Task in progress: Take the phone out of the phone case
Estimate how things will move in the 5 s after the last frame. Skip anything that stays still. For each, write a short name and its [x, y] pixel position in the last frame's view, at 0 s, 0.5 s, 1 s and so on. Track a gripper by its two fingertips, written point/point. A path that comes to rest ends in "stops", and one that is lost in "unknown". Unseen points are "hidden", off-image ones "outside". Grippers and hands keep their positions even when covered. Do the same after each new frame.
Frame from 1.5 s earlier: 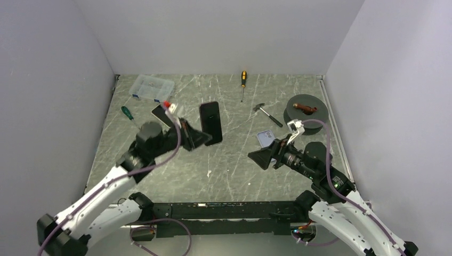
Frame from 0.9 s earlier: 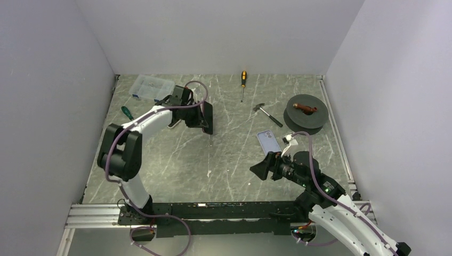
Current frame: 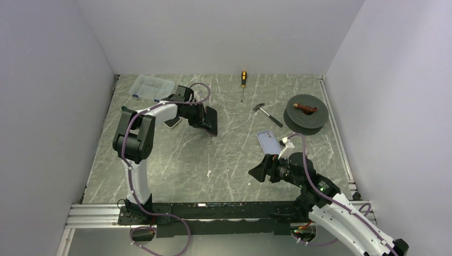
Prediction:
robot's left gripper: [208, 128]/[211, 127] [197, 125]/[207, 123] [170, 122]/[185, 119] [163, 127]/[179, 117] [163, 131]/[178, 121] [163, 128]/[178, 117] [164, 123]/[178, 112] [164, 127]/[177, 116] [169, 129]/[174, 125] [170, 141]/[174, 138] [159, 152]/[170, 144]
robot's right gripper: [249, 171]/[262, 170] [250, 171]/[262, 170] [249, 172]/[262, 171] [249, 172]/[262, 171] [247, 171]/[261, 170] [245, 170]/[258, 170] [245, 171]/[258, 170] [244, 169]/[257, 169] [246, 167]/[259, 166] [245, 166]/[257, 165] [209, 147]/[224, 144]

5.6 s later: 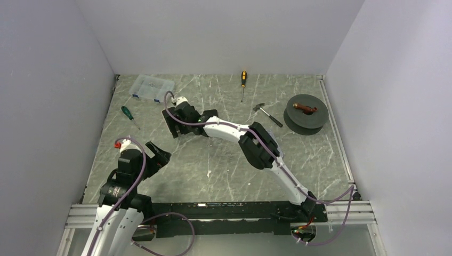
phone in pale pink case: [173, 120] hidden hidden hidden [174, 120] [176, 120] [176, 120] [176, 121] [182, 130] [200, 153] [220, 175]
robot's left gripper: [154, 166]/[169, 154] [154, 165]/[169, 154] [154, 165]/[169, 154] [154, 165]/[169, 154] [154, 164]/[169, 153] [154, 164]/[169, 153] [155, 164]/[169, 154] [155, 164]/[169, 154] [155, 164]/[169, 154] [155, 164]/[170, 154] [173, 168]/[185, 162]
robot's right gripper: [173, 133]/[189, 126] [167, 133]/[182, 123] [170, 134]/[185, 124] [170, 135]/[186, 125] [179, 139]/[193, 131] [177, 140]/[193, 131] [176, 138]/[192, 129] [174, 134]/[190, 125] [176, 133]/[189, 126] [201, 170]/[214, 162] [221, 188]/[239, 180]

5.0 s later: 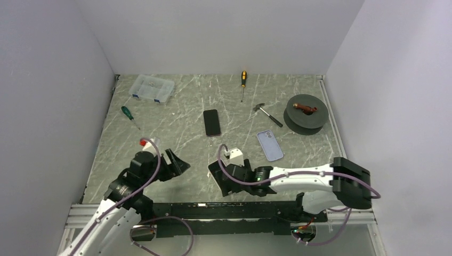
phone in pale pink case: [221, 177] [222, 177] [224, 177] [227, 176] [231, 175] [232, 175] [232, 175] [232, 175] [233, 175] [233, 175] [229, 170]
robot's left gripper: [177, 170]/[189, 165] [198, 181]/[211, 179] [208, 178]/[220, 175] [219, 173]/[230, 172] [212, 170]/[225, 169] [186, 179]/[199, 174] [182, 182]/[196, 176] [182, 183]/[197, 177] [182, 183]/[197, 177] [183, 179]/[197, 174] [194, 164]/[208, 162]
robot's right gripper: [222, 187]/[240, 179] [235, 185]/[252, 181] [233, 178]/[247, 177] [236, 181]/[249, 180] [236, 183]/[254, 180] [226, 182]/[246, 175] [225, 184]/[244, 177] [224, 184]/[243, 177] stops

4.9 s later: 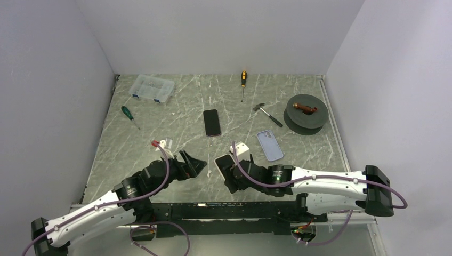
phone in pale pink case: [229, 170] [231, 170] [230, 167] [230, 167] [230, 166] [221, 166] [212, 160] [203, 155] [200, 153] [203, 155] [205, 156]
robot's left gripper: [192, 164]/[206, 162] [207, 163]/[221, 162] [213, 166]/[227, 165] [223, 160]/[231, 159] [227, 159]/[229, 159] [217, 156]/[218, 156] [193, 147]/[193, 147] [192, 145]/[193, 145] [192, 145]/[192, 144] [192, 147]/[193, 146] [195, 147]/[195, 147]
robot's right gripper: [226, 182]/[240, 173] [228, 182]/[241, 173] [226, 180]/[240, 170] [226, 180]/[240, 171] [226, 181]/[240, 171] [220, 180]/[237, 169] [219, 167]/[227, 163] [208, 162]/[210, 162] [209, 161]/[209, 161] [212, 161]/[212, 161] [212, 162]/[213, 162]

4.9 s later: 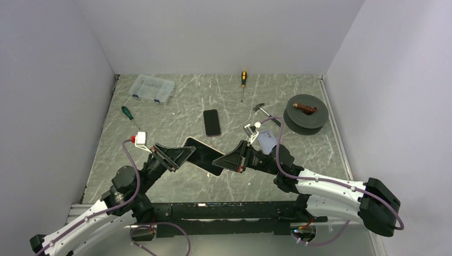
phone in pale pink case: [205, 156] [205, 156] [205, 157] [199, 146] [202, 142] [201, 141] [201, 142] [199, 141] [196, 141] [196, 143] [200, 144]
robot's left gripper: [195, 147]/[195, 146] [195, 147]/[196, 147] [196, 147]/[197, 147] [188, 137]/[188, 136] [192, 134]/[191, 134] [191, 134]/[191, 133] [191, 133]/[190, 133] [189, 134]/[189, 133] [187, 133]/[186, 132] [187, 135]/[187, 134] [191, 134]/[190, 133]
robot's right gripper: [212, 162]/[212, 162] [213, 162]/[213, 162] [213, 162]/[213, 161] [220, 167]/[220, 161] [214, 160]/[215, 156] [210, 157]/[211, 154] [208, 159]/[209, 156] [207, 161]/[207, 158] [203, 162]/[203, 157] [202, 166]/[202, 160] [204, 167]/[204, 160]

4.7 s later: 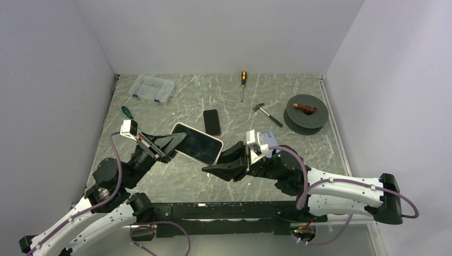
phone in pale pink case: [197, 144] [202, 144] [204, 147] [204, 150] [202, 152] [201, 154] [200, 153] [200, 153] [199, 152] stops
robot's left gripper: [189, 135]/[188, 134] [194, 133]/[193, 133] [198, 136]/[198, 135] [195, 139]/[195, 139] [194, 142]/[194, 142] [190, 142]/[190, 142] [191, 142]/[191, 142] [190, 142]/[190, 142] [190, 142]/[190, 142] [187, 141]/[186, 141] [187, 141]/[186, 141]
robot's right gripper: [203, 167]/[203, 161] [206, 167]/[206, 160] [210, 170]/[211, 163] [217, 188]/[216, 167] [232, 169]/[235, 151] [227, 154]/[228, 150] [225, 152]/[223, 151] [223, 153]/[221, 151] [220, 153]/[219, 152] [217, 154]/[215, 151] [219, 153]/[216, 150]

